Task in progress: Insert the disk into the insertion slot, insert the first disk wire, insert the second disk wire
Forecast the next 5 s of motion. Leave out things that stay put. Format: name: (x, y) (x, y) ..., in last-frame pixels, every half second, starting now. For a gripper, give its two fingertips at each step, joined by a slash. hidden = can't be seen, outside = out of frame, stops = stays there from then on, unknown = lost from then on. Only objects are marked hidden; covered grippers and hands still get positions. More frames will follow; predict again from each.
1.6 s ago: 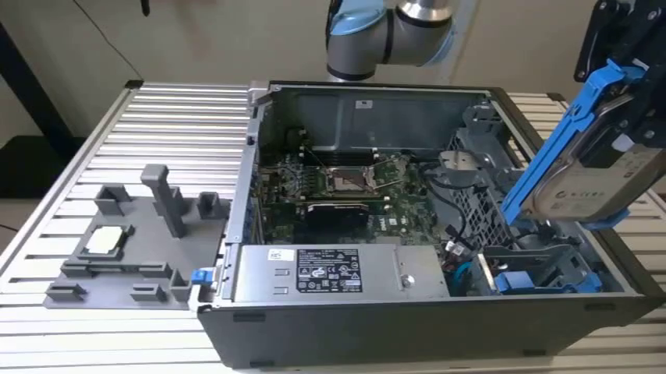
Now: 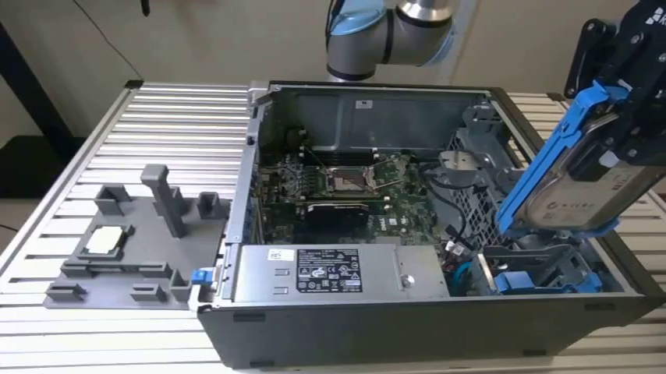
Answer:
hard disk in blue caddy: (582, 165) (578, 171) (576, 176) (573, 181) (571, 185) (568, 191) (565, 197) (563, 202) (561, 205) (560, 209) (556, 214)
gripper: (567, 157)/(582, 175) (564, 162)/(579, 181) (563, 168)/(577, 186) (561, 172)/(576, 190) (559, 176)/(574, 195) (558, 181)/(572, 200) (556, 186)/(570, 205) (553, 191)/(567, 210) (551, 196)/(565, 214) (552, 198)/(566, 217) (549, 203)/(562, 222)

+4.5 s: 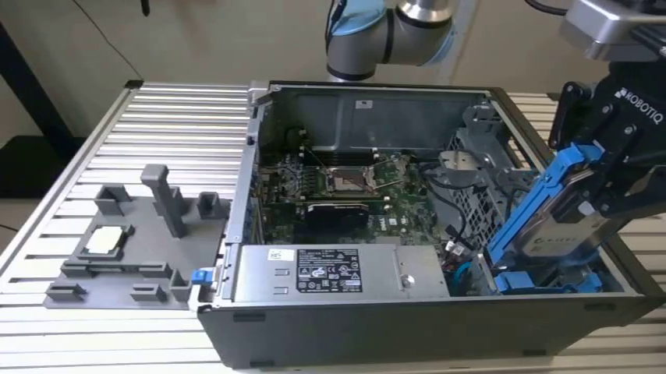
hard disk in blue caddy: (560, 209) (556, 214) (552, 219) (548, 225) (544, 230) (540, 236) (536, 240) (534, 243) (525, 269) (520, 285) (520, 285)
gripper: (552, 198)/(566, 217) (549, 203)/(562, 222) (545, 208)/(558, 226) (541, 214)/(553, 232) (536, 219)/(548, 237) (532, 224)/(544, 242) (528, 228)/(539, 246) (525, 231)/(535, 250) (524, 232)/(535, 250) (523, 229)/(537, 254) (528, 222)/(543, 247)

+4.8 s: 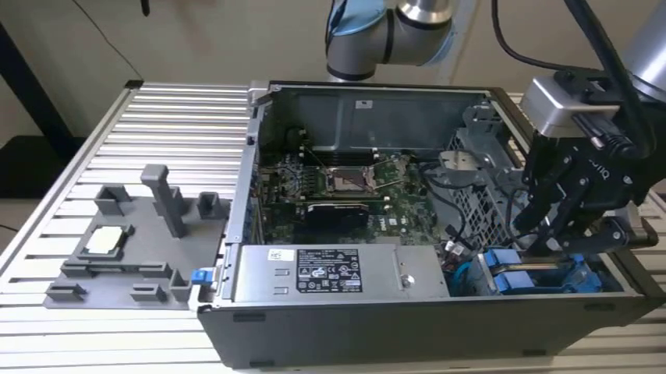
gripper: (525, 226)/(540, 251) (532, 217)/(548, 241) (535, 213)/(550, 237) (542, 206)/(557, 231) (547, 199)/(562, 223) (546, 198)/(562, 222) (548, 198)/(565, 222) (553, 197)/(571, 221) (559, 197)/(577, 221) (566, 195)/(585, 219) (568, 194)/(588, 218)

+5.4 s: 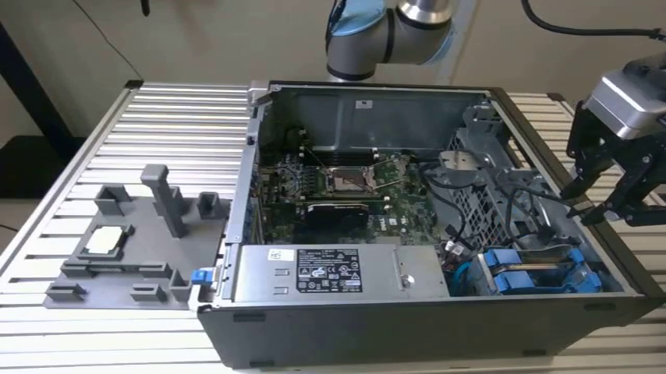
gripper: (571, 194)/(591, 217) (572, 194)/(592, 217) (573, 195)/(591, 216) (578, 202)/(584, 209) (578, 202)/(584, 209) (578, 202)/(584, 209) (575, 204)/(581, 211) (570, 209)/(576, 216) (568, 213)/(574, 220) (562, 216)/(567, 223) (562, 218)/(566, 225)

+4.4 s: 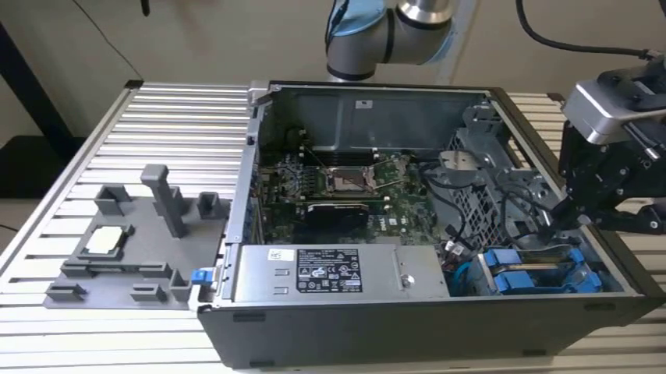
gripper: (563, 215)/(568, 222) (562, 218)/(567, 225) (561, 221)/(566, 228) (561, 224)/(566, 232) (562, 227)/(567, 235) (561, 228)/(566, 236) (559, 232)/(564, 239) (558, 234)/(562, 242) stops

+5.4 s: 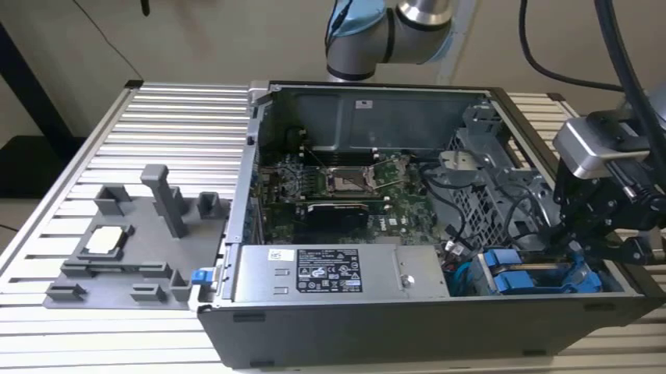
gripper: (557, 240)/(562, 247) (557, 241)/(561, 248) (556, 241)/(561, 249) (556, 242)/(560, 250) (554, 244)/(559, 252) (553, 245)/(558, 253) (552, 245)/(558, 254) (557, 237)/(565, 250) (568, 224)/(576, 238) (576, 214)/(585, 228) (576, 214)/(586, 228)

